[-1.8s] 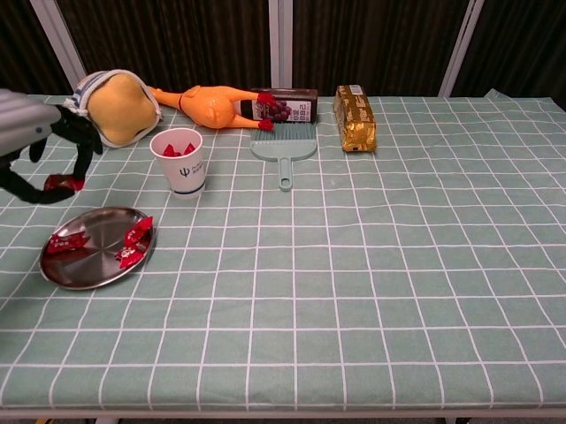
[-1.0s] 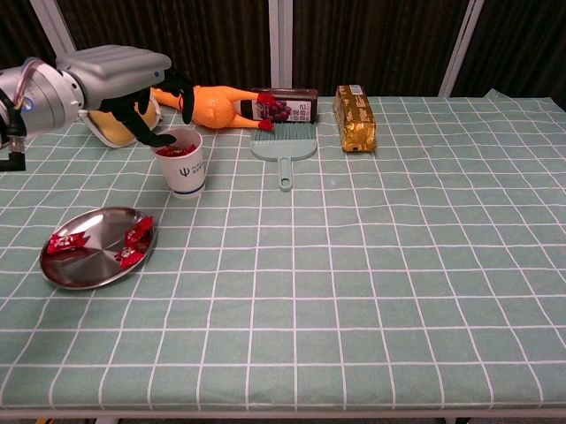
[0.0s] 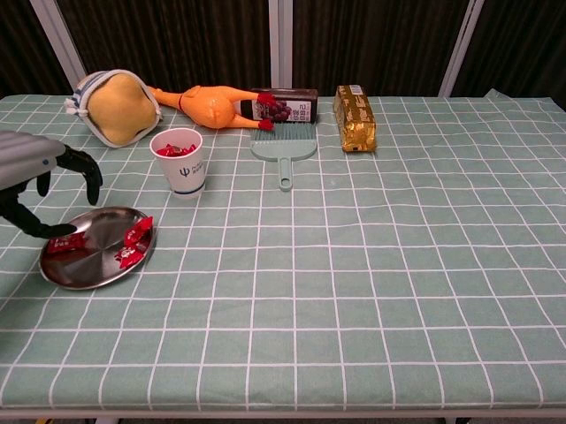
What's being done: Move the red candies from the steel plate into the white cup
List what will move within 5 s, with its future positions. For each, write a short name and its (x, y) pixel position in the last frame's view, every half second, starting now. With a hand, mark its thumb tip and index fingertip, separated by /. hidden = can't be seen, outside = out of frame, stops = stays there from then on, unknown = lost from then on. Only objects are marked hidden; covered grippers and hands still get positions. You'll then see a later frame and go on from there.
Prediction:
red wrapped candy: (67, 242) (67, 242) (67, 242) (67, 240) (70, 216) (102, 129) (161, 117) (177, 138) (179, 143) stops
left robot hand: (73, 229)/(93, 202) (57, 252)/(76, 226) (61, 254)/(74, 229) (65, 255)/(75, 230) (73, 228)/(77, 208) (101, 139)/(106, 120) (159, 126)/(166, 108) (166, 130)/(184, 107) (123, 121)/(143, 84) (84, 186)/(107, 156) (105, 232)/(138, 204)

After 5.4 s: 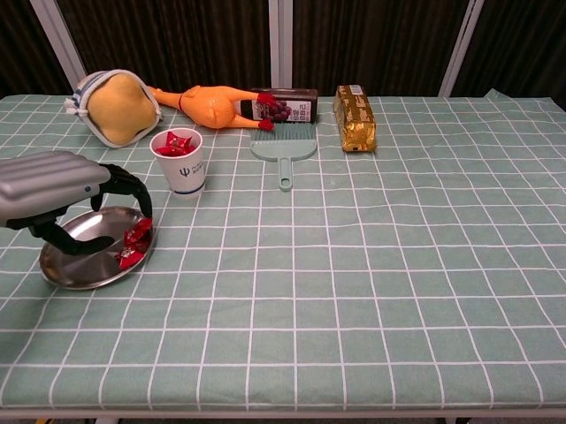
red wrapped candy: (138, 231) (132, 233) (108, 234) (108, 232) (108, 233) (108, 233) (104, 226) (98, 189) (139, 119) (182, 145) (181, 145)
left robot hand: (111, 240)/(148, 216) (108, 249)/(144, 224) (78, 253)/(105, 235) (95, 235)/(122, 202) (96, 246)/(124, 216) (100, 245)/(119, 226) (96, 237)/(113, 221) (92, 199)/(106, 183) (137, 127)/(148, 109) (175, 135)/(196, 114) (87, 98)/(108, 42)

